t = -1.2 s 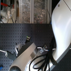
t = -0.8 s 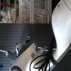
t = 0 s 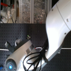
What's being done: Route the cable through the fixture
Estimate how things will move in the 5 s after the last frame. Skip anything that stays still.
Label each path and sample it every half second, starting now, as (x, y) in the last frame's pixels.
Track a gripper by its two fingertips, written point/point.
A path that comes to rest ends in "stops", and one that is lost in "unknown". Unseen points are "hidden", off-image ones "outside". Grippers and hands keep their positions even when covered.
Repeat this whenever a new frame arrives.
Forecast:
robot's right gripper: (23, 51)/(23, 51) (20, 52)/(20, 51) (19, 51)/(19, 50) (20, 51)/(20, 51) (18, 52)/(19, 51) (19, 51)/(20, 50) (20, 49)/(20, 49) (20, 49)/(20, 49) (20, 50)/(21, 50) (20, 52)/(21, 52) (21, 52)/(21, 52)

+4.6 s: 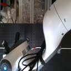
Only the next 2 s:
robot's right gripper: (21, 53)/(21, 52) (21, 52)/(21, 52) (21, 50)/(21, 50) (19, 48)/(20, 48) (18, 46)/(18, 46)

